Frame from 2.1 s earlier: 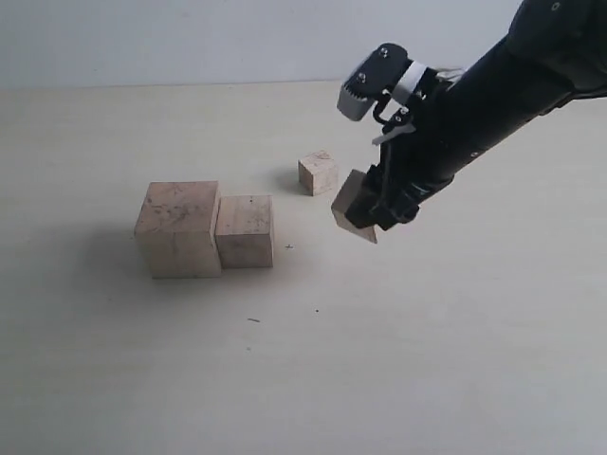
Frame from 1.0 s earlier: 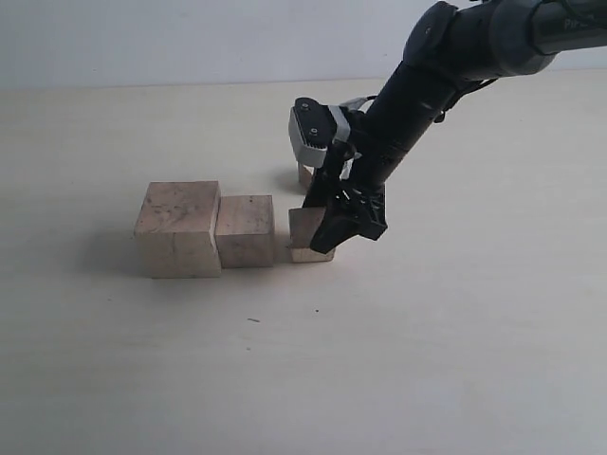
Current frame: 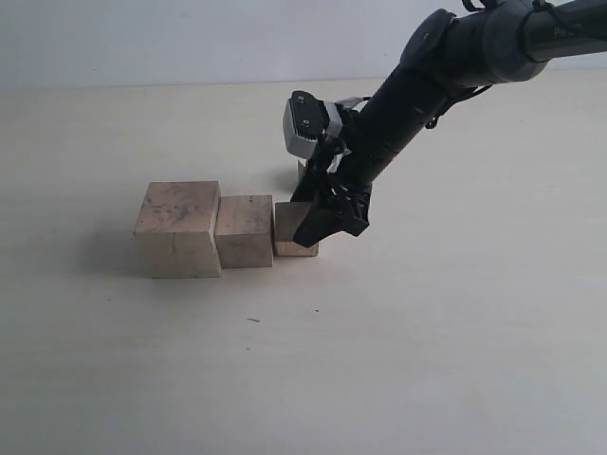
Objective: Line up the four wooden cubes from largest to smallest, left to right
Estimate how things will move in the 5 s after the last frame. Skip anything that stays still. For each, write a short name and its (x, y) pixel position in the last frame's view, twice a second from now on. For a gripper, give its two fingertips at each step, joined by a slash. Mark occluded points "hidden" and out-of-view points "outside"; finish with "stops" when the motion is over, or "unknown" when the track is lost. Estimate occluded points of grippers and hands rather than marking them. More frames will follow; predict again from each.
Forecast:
robot's right gripper: (300, 248)/(297, 214) (309, 256)/(307, 212) (340, 216)/(353, 176) (332, 244)/(348, 207) (317, 235)/(337, 201) (331, 226)/(351, 192) (319, 148)/(354, 130) (315, 154)/(356, 137) (301, 170)/(342, 152) (301, 165)/(342, 147) (310, 180)/(336, 168)

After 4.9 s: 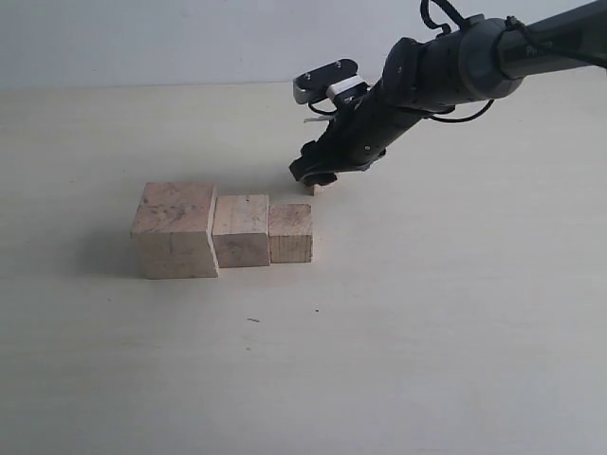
smallest wooden cube: (318, 173) (345, 174) (348, 209) (343, 213) (351, 230) (340, 228) (331, 233) (329, 233) stops
robot's right gripper: (305, 181)/(341, 165) (335, 184)/(359, 165) (348, 222)/(360, 196) (346, 229)/(351, 201) (355, 245)/(357, 216) (345, 242)/(344, 211) (336, 252)/(335, 223) (331, 258)/(333, 216) (356, 235)/(361, 191) (355, 224)/(363, 181) (348, 231)/(359, 189)

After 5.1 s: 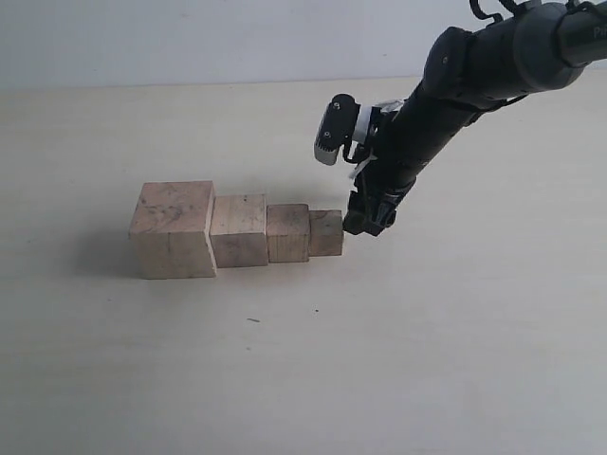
robot's right gripper: (346, 230)/(358, 189) (378, 215)/(396, 196) (362, 148)/(363, 148) (432, 69)/(433, 69) outside outside outside outside outside stops

